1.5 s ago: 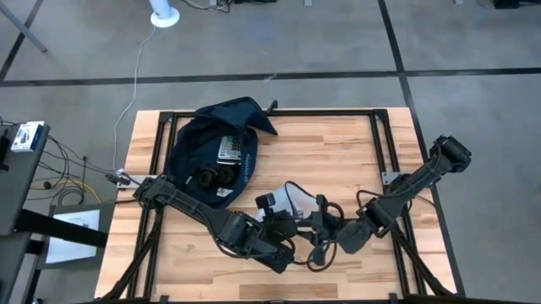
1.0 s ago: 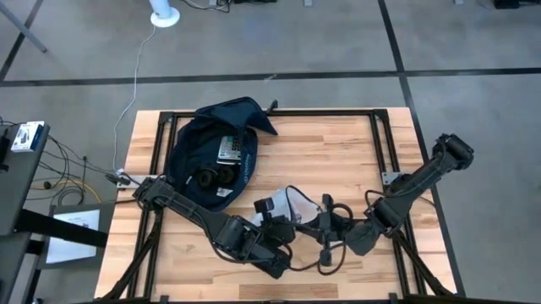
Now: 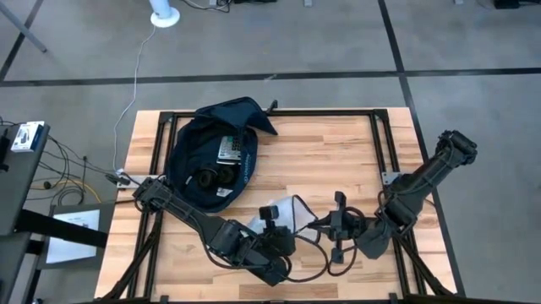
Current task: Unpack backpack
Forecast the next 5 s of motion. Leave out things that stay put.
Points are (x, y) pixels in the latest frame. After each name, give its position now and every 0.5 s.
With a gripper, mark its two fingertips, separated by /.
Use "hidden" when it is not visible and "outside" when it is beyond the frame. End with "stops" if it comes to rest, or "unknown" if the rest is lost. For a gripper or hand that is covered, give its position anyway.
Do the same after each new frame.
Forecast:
white mesh zipper pouch: (282, 220) (280, 221) (277, 222) (280, 209) (280, 211) (280, 212) (280, 212) (280, 212) (280, 213) (279, 216) (279, 218)
robot's left gripper: (292, 237)/(292, 237) (292, 223)/(292, 223) (291, 229)/(291, 229) (273, 229)/(273, 229) (271, 230)/(273, 239) (282, 233)/(285, 245) (288, 230)/(291, 242) (289, 239)/(289, 242) (283, 229)/(283, 229) stops
robot's right gripper: (308, 224)/(308, 224) (315, 223)/(315, 223) (308, 223)/(308, 223) (303, 217)/(303, 217) (295, 215)/(295, 215) (293, 217)/(293, 217) (292, 219)/(292, 219) (293, 220)/(293, 220) (303, 236)/(303, 236) (307, 229)/(307, 229) (312, 224)/(312, 224)

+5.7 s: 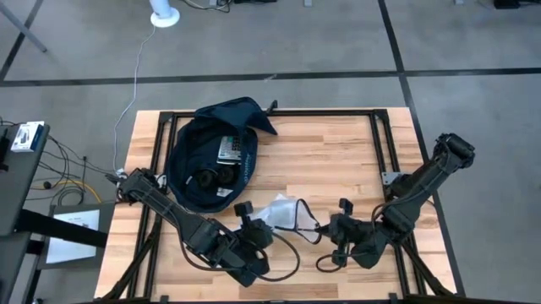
robot's left gripper: (273, 229)/(273, 229) (255, 222)/(255, 222) (245, 216)/(245, 216) (247, 217)/(247, 217) (251, 220)/(251, 220) (257, 222)/(257, 222) (272, 209)/(272, 209) (275, 199)/(275, 199) (276, 198)/(276, 198) (276, 200)/(276, 200) (271, 219)/(274, 227)
robot's right gripper: (317, 230)/(317, 230) (325, 229)/(325, 229) (346, 225)/(346, 225) (357, 233)/(357, 233) (362, 238)/(362, 238) (344, 251)/(345, 239) (306, 247)/(308, 231) (288, 242)/(292, 227) (283, 232)/(288, 218) (288, 231)/(289, 228) (299, 231)/(299, 231)

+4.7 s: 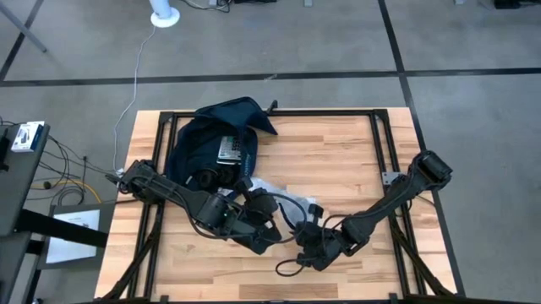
white mesh zipper pouch: (281, 211) (285, 220) (290, 228) (277, 219) (237, 183) (200, 170) (196, 164) (206, 160) (215, 156) (214, 156) (218, 159)
robot's left gripper: (276, 201)/(276, 201) (276, 223)/(281, 236) (253, 237)/(257, 252) (227, 235)/(233, 247) (216, 250)/(216, 251) (215, 248)/(215, 248) (215, 249)/(215, 249) (215, 247)/(215, 247) (216, 246)/(216, 246) (219, 245)/(219, 245) (220, 248)/(220, 248)
robot's right gripper: (290, 230)/(290, 230) (307, 231)/(307, 231) (323, 234)/(323, 233) (309, 222)/(309, 222) (270, 178)/(270, 178) (226, 151)/(226, 151) (208, 150)/(208, 150) (225, 143)/(225, 143) (242, 145)/(242, 136) (255, 176)/(249, 164) (249, 182)/(242, 171)

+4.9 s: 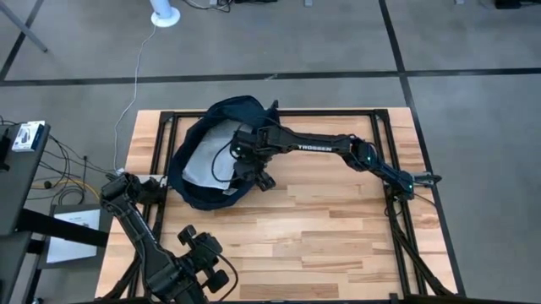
white mesh zipper pouch: (216, 156) (227, 170) (238, 183) (252, 193) (266, 203) (281, 213) stops
navy blue backpack: (221, 152) (235, 162) (249, 173) (264, 183) (279, 193) (293, 203) stops
robot's left gripper: (220, 247)/(220, 247) (219, 251)/(219, 251) (221, 254)/(221, 254) (227, 247)/(227, 247) (242, 233)/(242, 233) (247, 235)/(247, 235) (242, 233)/(242, 233) (234, 230)/(234, 230) (236, 205)/(236, 205) (238, 200)/(238, 200) (237, 205)/(237, 205)
robot's right gripper: (250, 184)/(243, 173) (266, 184)/(266, 184) (292, 210)/(291, 210) (324, 233)/(324, 233) (331, 239)/(329, 233) (336, 233)/(333, 223) (337, 199)/(339, 192) (344, 181)/(350, 177) (347, 160)/(353, 161) (339, 154)/(347, 158) (324, 147)/(325, 148)

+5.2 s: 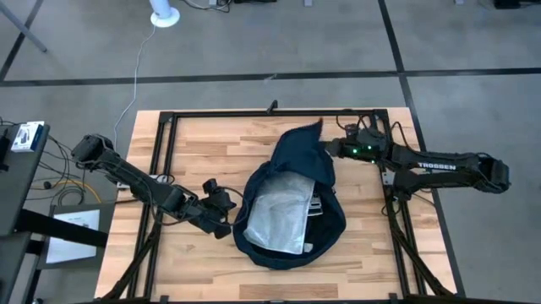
white mesh zipper pouch: (279, 213) (279, 213) (277, 216) (274, 224) stops
navy blue backpack: (292, 202) (290, 201) (290, 213) (287, 218) stops
robot's left gripper: (237, 206)/(237, 206) (237, 206)/(237, 206) (237, 203)/(237, 203) (237, 199)/(237, 199) (236, 196)/(236, 196) (238, 198)/(238, 198) (248, 207)/(248, 207) (249, 214)/(249, 214) (248, 214)/(248, 214) (244, 217)/(244, 217) (244, 217)/(244, 217)
robot's right gripper: (318, 143)/(318, 143) (313, 172)/(313, 172) (329, 226)/(329, 226) (330, 241)/(330, 241) (329, 244)/(329, 239) (330, 214)/(329, 209) (329, 165)/(330, 161) (333, 157)/(333, 153) (324, 169)/(323, 160) (326, 182)/(324, 172) (303, 207)/(303, 206)

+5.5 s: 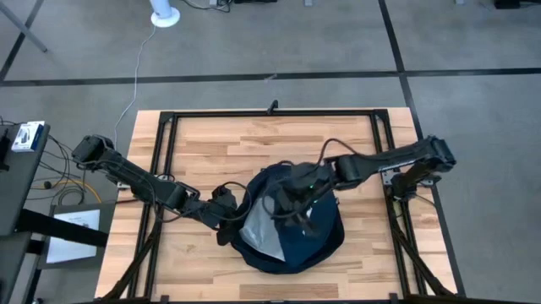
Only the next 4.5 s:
white mesh zipper pouch: (274, 224) (274, 224) (274, 224) (274, 224) (274, 224) (274, 224) (274, 224) (273, 206) (275, 186) (276, 181)
navy blue backpack: (287, 219) (287, 219) (287, 219) (287, 219) (287, 220) (287, 220) (287, 220) (288, 207) (290, 192) (291, 187)
robot's left gripper: (244, 218)/(244, 218) (244, 218)/(244, 218) (242, 222)/(242, 222) (241, 226)/(241, 226) (247, 220)/(247, 220) (257, 234)/(257, 234) (250, 284)/(250, 284) (259, 254)/(259, 254) (241, 217)/(241, 217) (248, 222)/(248, 222)
robot's right gripper: (276, 228)/(272, 220) (280, 228)/(273, 213) (278, 212)/(276, 191) (284, 236)/(276, 216) (334, 247)/(328, 227) (339, 254)/(338, 249) (354, 253)/(354, 253) (352, 253)/(352, 253) (347, 243)/(347, 243) (350, 215)/(351, 214)

